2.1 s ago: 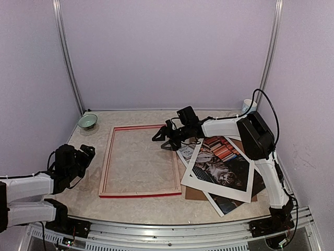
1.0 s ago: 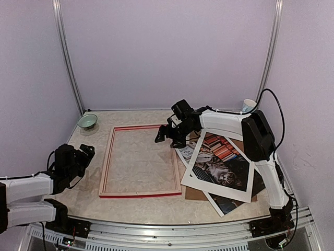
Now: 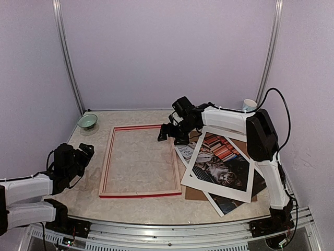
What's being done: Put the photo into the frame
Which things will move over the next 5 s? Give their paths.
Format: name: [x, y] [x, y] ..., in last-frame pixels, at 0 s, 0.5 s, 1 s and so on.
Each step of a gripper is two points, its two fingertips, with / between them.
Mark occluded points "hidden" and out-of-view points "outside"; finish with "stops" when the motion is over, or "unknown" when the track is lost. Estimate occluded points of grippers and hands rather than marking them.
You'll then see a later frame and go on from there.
robot's left gripper: [84, 162]/[92, 146] [84, 162]/[92, 147] [85, 163]/[93, 147] [88, 165]/[97, 150] [94, 165]/[102, 150] [99, 166]/[108, 151] [100, 166]/[108, 151] [100, 165]/[108, 150] [100, 164]/[108, 149] [104, 164]/[111, 150] [110, 163]/[117, 149]
robot's right gripper: [158, 140]/[174, 144] [156, 143]/[172, 146] [155, 143]/[170, 147] [157, 142]/[173, 144] [157, 141]/[173, 144] [154, 142]/[170, 145] [149, 144]/[164, 147] [167, 135]/[181, 137] [171, 139]/[184, 139] [166, 140]/[178, 142] [166, 137]/[177, 139]

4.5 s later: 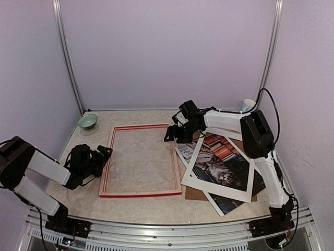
red wooden picture frame: [141, 158] [145, 154] [148, 150] [150, 146] [150, 149] [146, 158] [143, 165] stops
clear plastic sheet: [141, 158] [145, 154] [148, 150] [150, 146] [150, 149] [146, 158] [143, 165] stops
white mat border: [223, 161] [228, 159] [231, 158] [232, 158] [235, 159] stops
cat photo: [221, 167] [225, 165] [228, 164] [229, 163] [233, 164] stops
brown backing board: [220, 164] [222, 164] [224, 164] [226, 163] [230, 163] stops
robot's left gripper: [104, 164]/[111, 150] [110, 163]/[117, 149] [112, 155]/[117, 141] [113, 146]/[115, 133] [121, 137]/[119, 125] [127, 147]/[125, 134] [111, 140]/[116, 127] [87, 154]/[93, 138] [82, 167]/[89, 150] [86, 174]/[93, 158] [90, 175]/[97, 160]
robot's right gripper: [166, 140]/[178, 142] [166, 137]/[177, 139] [168, 134]/[179, 137] [169, 133]/[179, 136] [169, 133]/[178, 137] [163, 141]/[172, 144] [166, 134]/[179, 131] [123, 157]/[135, 147] [128, 180]/[139, 169] [113, 179]/[124, 168] [131, 200]/[139, 184]

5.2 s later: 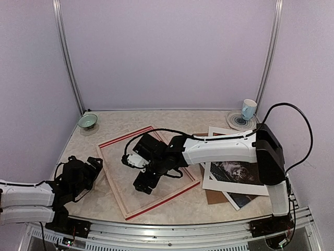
robot's left gripper: [93, 175]/[101, 160] [104, 165]/[113, 150] [110, 156]/[120, 142] [114, 146]/[125, 132] [125, 156]/[139, 144] [136, 159]/[149, 148] [142, 157]/[154, 146] [144, 157]/[156, 146] stops
robot's right gripper: [138, 189]/[148, 172] [178, 145]/[192, 141] [182, 147]/[193, 147] [180, 150]/[190, 151] [180, 156]/[188, 158] [179, 155]/[187, 159] [180, 156]/[187, 161] [181, 158]/[187, 164] [181, 155]/[186, 161] [183, 158]/[187, 166] [183, 159]/[187, 168]

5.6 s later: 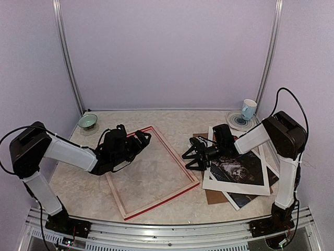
robot's left gripper: [139, 148]/[150, 136] [113, 162]/[126, 150] [103, 171]/[116, 158] [99, 173]/[111, 159] [100, 172]/[111, 157] [98, 171]/[109, 157] [100, 171]/[110, 156] [103, 171]/[113, 156] [103, 172]/[113, 157] [92, 177]/[100, 161] [93, 176]/[102, 160]
robot's right gripper: [183, 157]/[186, 167] [183, 156]/[185, 166] [183, 152]/[183, 163] [178, 155]/[178, 167] [179, 158]/[177, 169] [176, 167]/[175, 177] [171, 167]/[168, 173] [164, 168]/[166, 173] [167, 167]/[170, 171] [166, 162]/[167, 165] [167, 165]/[168, 167]

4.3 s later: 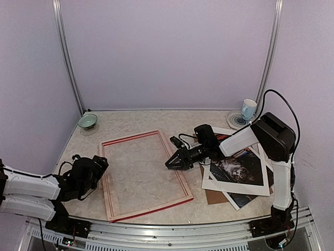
robot's left gripper: [96, 174]/[105, 159] [92, 176]/[101, 160] [93, 175]/[102, 159] [92, 175]/[100, 159] [91, 176]/[97, 160] [90, 176]/[97, 160] stops
robot's right gripper: [166, 165]/[168, 168] [166, 163]/[167, 165] [169, 170]/[170, 171] [168, 169]/[168, 169] [167, 164]/[167, 164] [165, 159]/[165, 159] [165, 164]/[165, 164] [165, 164]/[165, 164] [165, 158]/[165, 158] [164, 162]/[164, 162] [165, 167]/[165, 167]

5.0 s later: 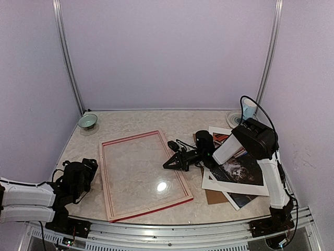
robot's right gripper: [165, 166]/[165, 166] [164, 167]/[164, 167] [163, 164]/[163, 164] [162, 167]/[162, 167] [162, 169]/[162, 169] [163, 169]/[163, 169] [161, 168]/[161, 169] [161, 167]/[161, 171] [159, 165]/[161, 169] stops

